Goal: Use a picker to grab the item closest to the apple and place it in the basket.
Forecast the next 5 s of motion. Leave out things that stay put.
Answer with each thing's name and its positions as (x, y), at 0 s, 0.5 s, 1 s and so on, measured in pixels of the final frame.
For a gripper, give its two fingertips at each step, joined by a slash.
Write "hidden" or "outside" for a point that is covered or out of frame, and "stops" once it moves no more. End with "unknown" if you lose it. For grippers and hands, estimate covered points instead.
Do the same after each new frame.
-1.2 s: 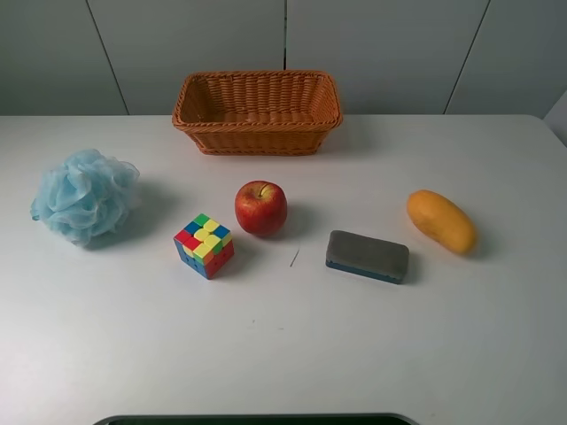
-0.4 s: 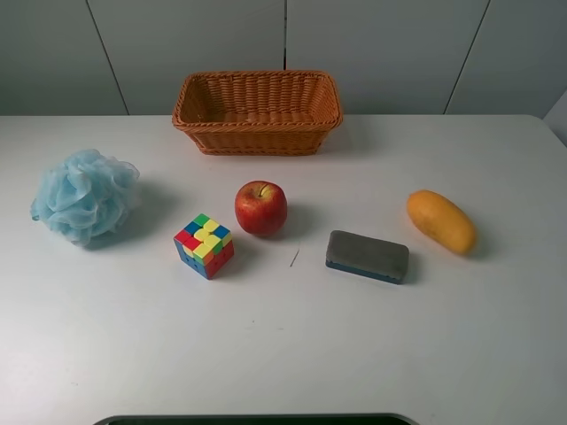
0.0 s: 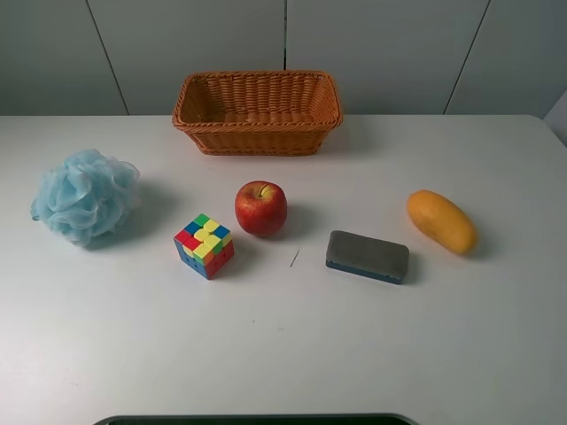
multicolored Rubik's cube: (204, 246) (204, 246) (204, 246) (204, 246) (204, 246) (204, 246) (201, 243) (197, 237) (180, 192) (186, 102) (230, 80)
black robot gripper: outside outside (65, 163)/(122, 184) (151, 207)/(197, 236) (173, 225)/(218, 254) (179, 239)/(220, 268) (181, 243)/(218, 269) (180, 238)/(212, 262) (161, 193)/(198, 216) (167, 104)/(208, 125) (214, 84)/(248, 96)

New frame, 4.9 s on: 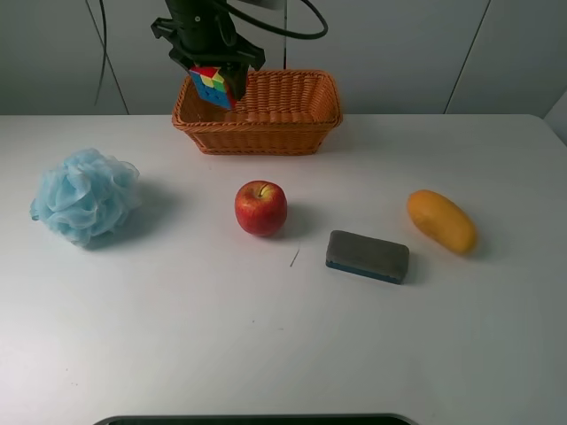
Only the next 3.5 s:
multicolored Rubik's cube: (219, 82) (250, 84) (264, 97) (270, 107) stops
black robot gripper: (202, 86)/(237, 99) (235, 88)/(265, 99) (248, 96)/(278, 106) (237, 86)/(279, 97) (194, 46)/(244, 58) (81, 48)/(137, 67) (0, 99)/(54, 122) outside

